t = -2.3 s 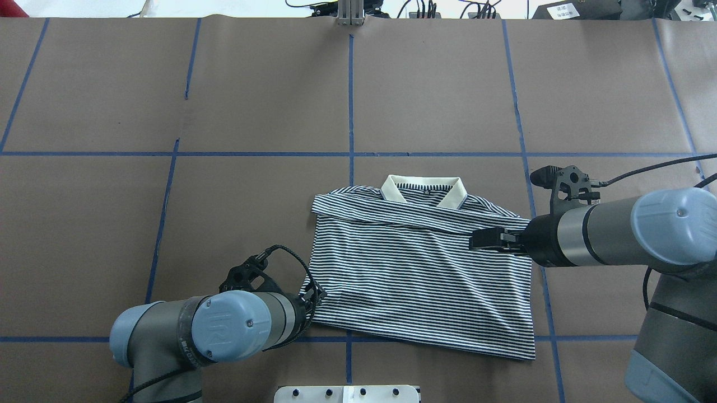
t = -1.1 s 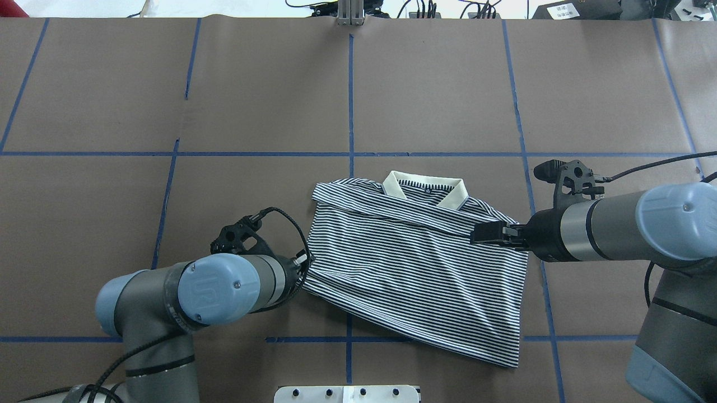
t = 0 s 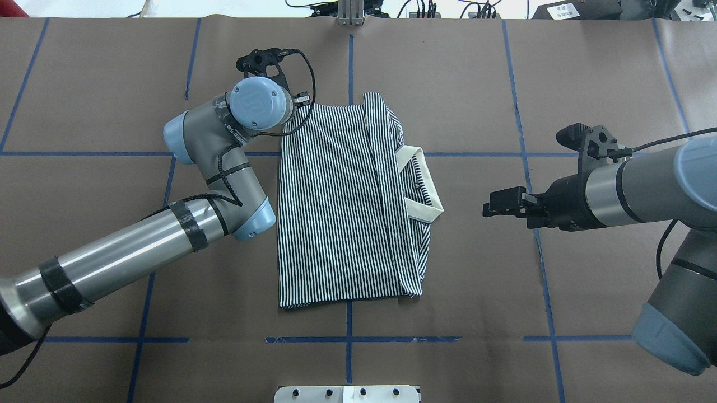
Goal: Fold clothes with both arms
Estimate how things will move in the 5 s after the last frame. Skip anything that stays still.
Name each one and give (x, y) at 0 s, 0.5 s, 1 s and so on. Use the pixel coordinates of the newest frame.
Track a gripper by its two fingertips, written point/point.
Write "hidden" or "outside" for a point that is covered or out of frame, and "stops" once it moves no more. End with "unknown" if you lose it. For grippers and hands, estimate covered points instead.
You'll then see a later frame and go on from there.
robot's left gripper: (286, 107)/(287, 107) (302, 94)/(303, 94) (290, 82)/(307, 79) (251, 66)/(288, 60) (212, 92)/(254, 84) (214, 113)/(258, 106) (215, 121)/(259, 115) (216, 123)/(259, 117) (218, 122)/(260, 116) stops
robot's right gripper: (484, 211)/(525, 222) (483, 208)/(524, 218) (482, 204)/(523, 215) (464, 196)/(505, 206) (404, 215)/(449, 220) (368, 246)/(413, 248) (371, 266)/(414, 263) (380, 271)/(423, 265) (386, 271)/(428, 264) (395, 268)/(437, 261) (416, 266)/(459, 258)

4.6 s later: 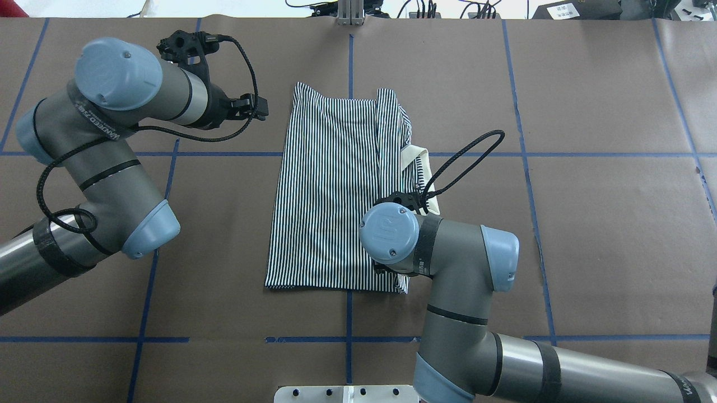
robot's right gripper: (398, 268)/(440, 261) (421, 266)/(463, 258) (430, 250)/(473, 243) (389, 223)/(430, 213) (388, 236)/(428, 225) (395, 247)/(434, 235) (399, 247)/(437, 234) (400, 242)/(439, 230) (403, 239)/(442, 227) (413, 234)/(452, 222) (449, 225)/(488, 211)

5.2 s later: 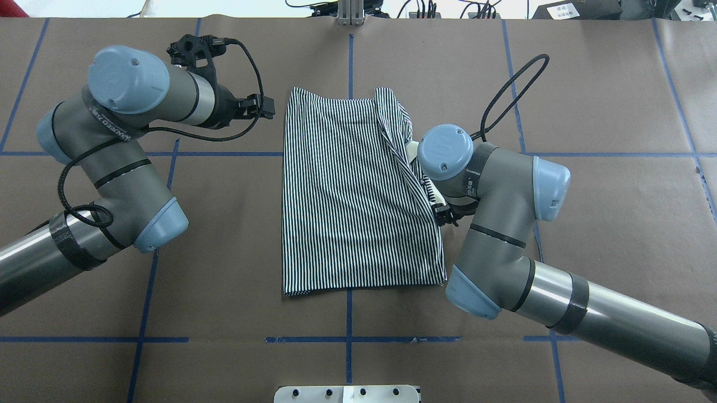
robot's left gripper: (230, 120)/(270, 114) (231, 120)/(270, 114) (232, 125)/(271, 119) (231, 125)/(271, 119) (232, 125)/(272, 119) (234, 124)/(273, 118) (236, 138)/(275, 126) (263, 205)/(300, 178) (281, 281)/(314, 249) (276, 297)/(308, 265) (277, 301)/(307, 271)
robot's right gripper: (456, 221)/(496, 207) (415, 181)/(454, 167) (376, 159)/(413, 145) (386, 161)/(421, 145) (412, 149)/(447, 133) (465, 117)/(500, 97) (437, 106)/(476, 93) (433, 148)/(475, 144) (437, 166)/(480, 164) (433, 169)/(476, 167) (431, 168)/(475, 167)

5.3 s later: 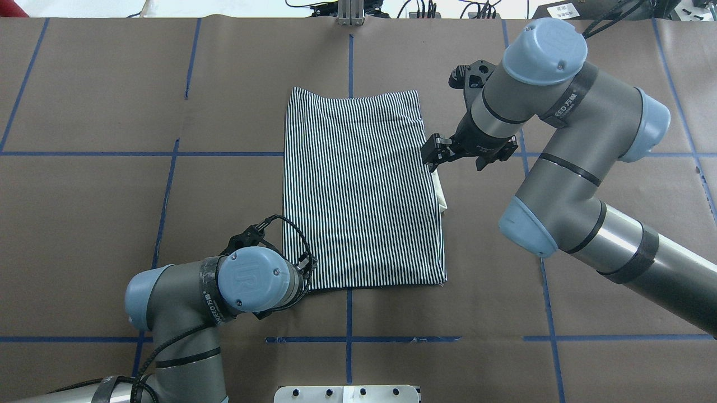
robot's left gripper: (281, 297)/(305, 273) (293, 280)/(294, 280) stops
robot's right gripper: (431, 168)/(475, 167) (432, 169)/(475, 167) (425, 174)/(470, 178) (394, 210)/(435, 231) (383, 241)/(417, 270) (386, 250)/(417, 280) (392, 254)/(422, 284) (395, 255)/(425, 285) (393, 255)/(418, 282) (393, 254)/(420, 283) (399, 257)/(423, 282)

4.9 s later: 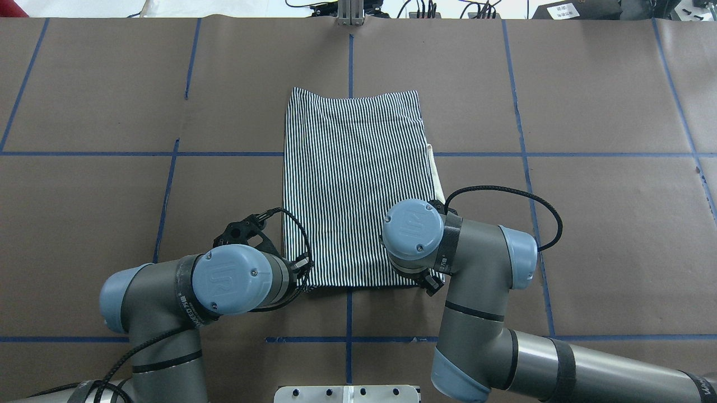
striped shirt with white collar: (361, 191) (361, 193) (361, 194) (360, 194) (358, 201) (351, 228) (348, 220) (346, 202) (344, 196) stops
robot's left gripper: (291, 279)/(292, 279) (291, 279)/(292, 279) (291, 277)/(292, 277) (292, 276)/(292, 275) (291, 296)/(292, 296) (285, 343)/(286, 343) (273, 278)/(274, 277) (273, 227)/(273, 226) (275, 191)/(276, 191) (278, 148)/(280, 147) (223, 82)/(253, 59)
robot's right gripper: (397, 256)/(423, 283) (403, 262)/(418, 278) (402, 263)/(412, 273) (402, 265)/(404, 266) (401, 275)/(403, 276) (389, 320)/(391, 321) (381, 240)/(383, 242) (363, 177)/(364, 179) (366, 159)/(367, 160) (364, 145)/(367, 148) (372, 85)/(398, 108)

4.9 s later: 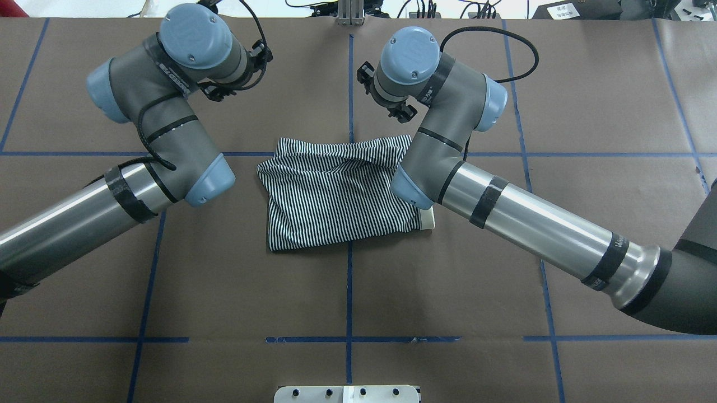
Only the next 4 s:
robot's left gripper: (235, 91)/(260, 71) (213, 79)/(248, 56) (196, 79)/(234, 59) (193, 80)/(232, 60) (193, 82)/(231, 62) (178, 67)/(218, 48) (77, 40)/(125, 35) outside outside
robot's right gripper: (371, 94)/(389, 112) (363, 92)/(397, 111) (329, 154)/(369, 154) (335, 157)/(373, 149) (373, 123)/(408, 111) (419, 78)/(456, 63) (554, 50)/(594, 39) (700, 87)/outside outside

